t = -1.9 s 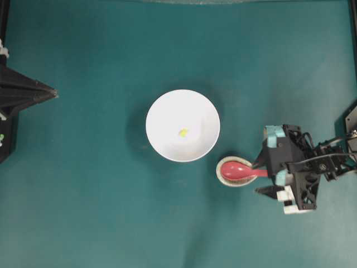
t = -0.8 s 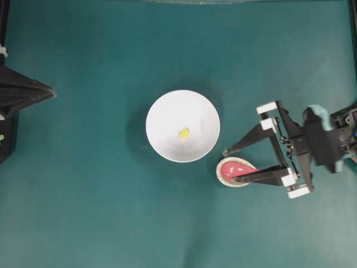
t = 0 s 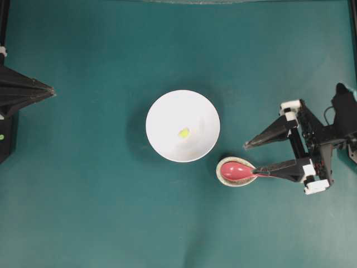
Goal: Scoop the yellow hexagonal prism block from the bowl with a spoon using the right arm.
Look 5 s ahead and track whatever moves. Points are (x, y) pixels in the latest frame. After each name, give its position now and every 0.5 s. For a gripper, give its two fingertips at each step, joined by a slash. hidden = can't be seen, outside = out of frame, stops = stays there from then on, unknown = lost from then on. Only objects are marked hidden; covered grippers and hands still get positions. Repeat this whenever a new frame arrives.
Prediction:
robot's right gripper: (260, 178)/(249, 139) (258, 185)/(250, 150) (264, 186)/(259, 153) (265, 187)/(262, 154) (268, 189)/(265, 156) (268, 185)/(267, 155) (268, 185)/(266, 156) (267, 187)/(265, 158) (267, 185)/(265, 161) (266, 183)/(265, 164) (271, 184)/(269, 164)

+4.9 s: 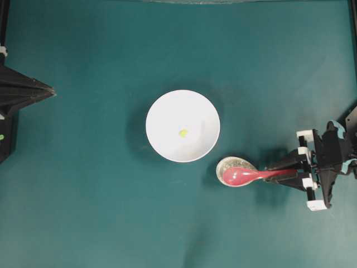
robot's right gripper: (271, 184)/(269, 165) (269, 182)/(267, 163) (269, 185)/(267, 162) (271, 183)/(269, 159) (271, 181)/(270, 155) (267, 183)/(266, 157) (267, 185)/(267, 159) (267, 186)/(266, 160) (265, 185)/(264, 159) (264, 184)/(264, 158) (264, 183)/(263, 166)

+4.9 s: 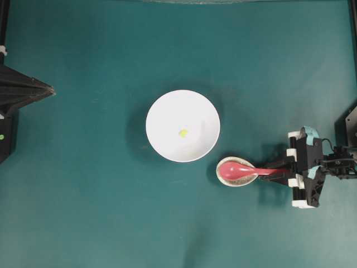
robot's right gripper: (264, 183)/(264, 163) (264, 183)/(263, 166) (269, 184)/(268, 167) (273, 187)/(271, 161) (270, 179)/(270, 150) (268, 180)/(267, 149) (264, 181)/(263, 150) (264, 184)/(263, 154) (262, 185)/(262, 155) (264, 185)/(265, 159) (265, 184)/(266, 157)

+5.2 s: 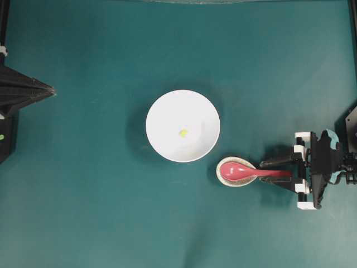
red spoon: (253, 172) (253, 173) (253, 173) (254, 173) (256, 160) (250, 145) (238, 135) (228, 117) (217, 111) (223, 114) (229, 117)
robot's right gripper: (265, 185)/(265, 158) (265, 185)/(265, 158) (265, 182)/(265, 163) (267, 182)/(266, 163) (271, 172)/(270, 151) (267, 155)/(267, 136) (255, 143)/(255, 125) (245, 123)/(248, 106) (231, 121)/(235, 107) (228, 122)/(233, 109) (236, 116)/(241, 102)

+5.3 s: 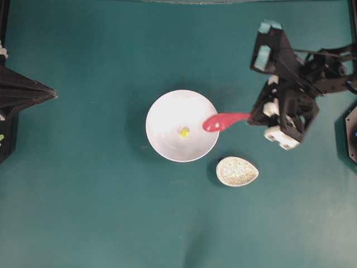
red spoon: (233, 118) (244, 154) (250, 156) (253, 162) (252, 167) (253, 171) stops
robot's right gripper: (249, 127)/(252, 111) (265, 161)/(265, 145) (269, 165)/(269, 149) (268, 172)/(268, 157) (268, 176)/(269, 159) (268, 183)/(269, 153) (268, 184)/(264, 152) (279, 184)/(273, 151) (266, 186)/(267, 154) (269, 189)/(270, 156) (269, 189)/(270, 157)

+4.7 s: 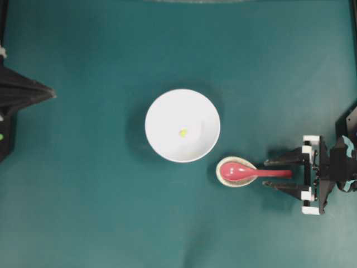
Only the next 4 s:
red spoon: (254, 172) (254, 172) (254, 172) (254, 172) (254, 172) (253, 173) (255, 163) (256, 153) (257, 147)
robot's right gripper: (269, 189)/(270, 157) (268, 189)/(269, 158) (267, 190)/(268, 159) (267, 189)/(268, 160) (266, 189)/(268, 159) (266, 186)/(267, 162) (267, 183)/(268, 163) (272, 172)/(273, 152) (273, 153)/(275, 132)

